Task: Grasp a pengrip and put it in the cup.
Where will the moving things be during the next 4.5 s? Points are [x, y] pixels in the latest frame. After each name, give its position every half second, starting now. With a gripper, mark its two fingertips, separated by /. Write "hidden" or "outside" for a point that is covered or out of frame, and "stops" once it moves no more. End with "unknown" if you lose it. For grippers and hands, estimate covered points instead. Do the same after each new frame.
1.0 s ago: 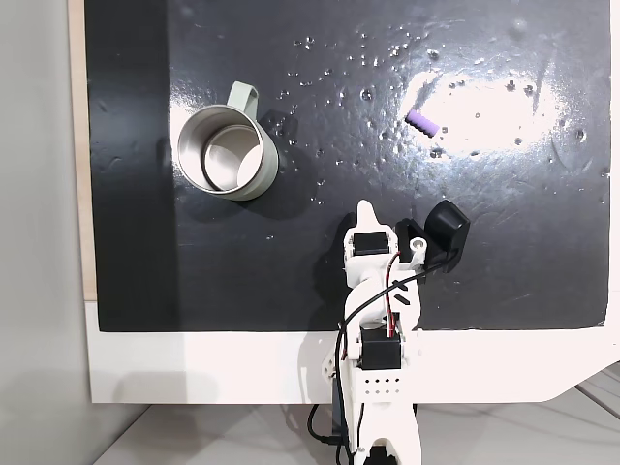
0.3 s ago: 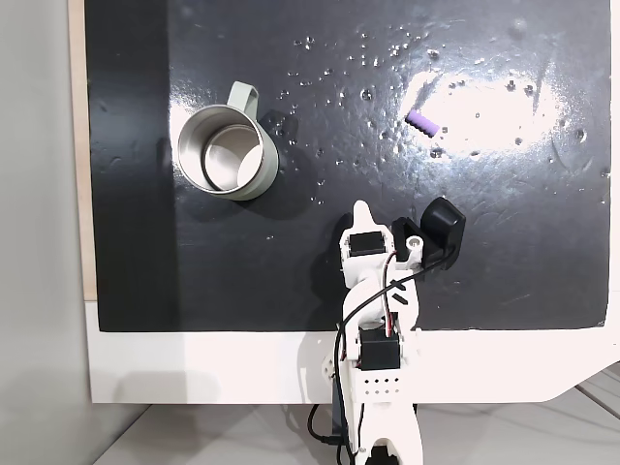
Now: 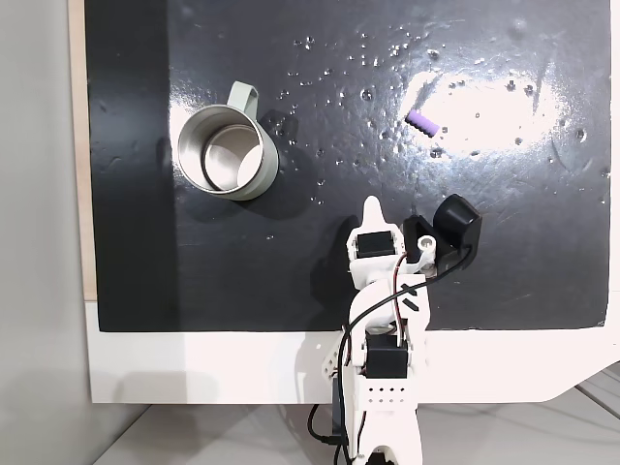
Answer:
gripper: [381, 199]/[381, 199] [423, 157]/[423, 156] [444, 133]/[444, 133] [428, 145]/[440, 123] [421, 135]/[434, 112] [420, 137]/[423, 132] [404, 124]/[404, 123] [278, 125]/[278, 123] [221, 142]/[220, 141] [221, 142]/[206, 102]

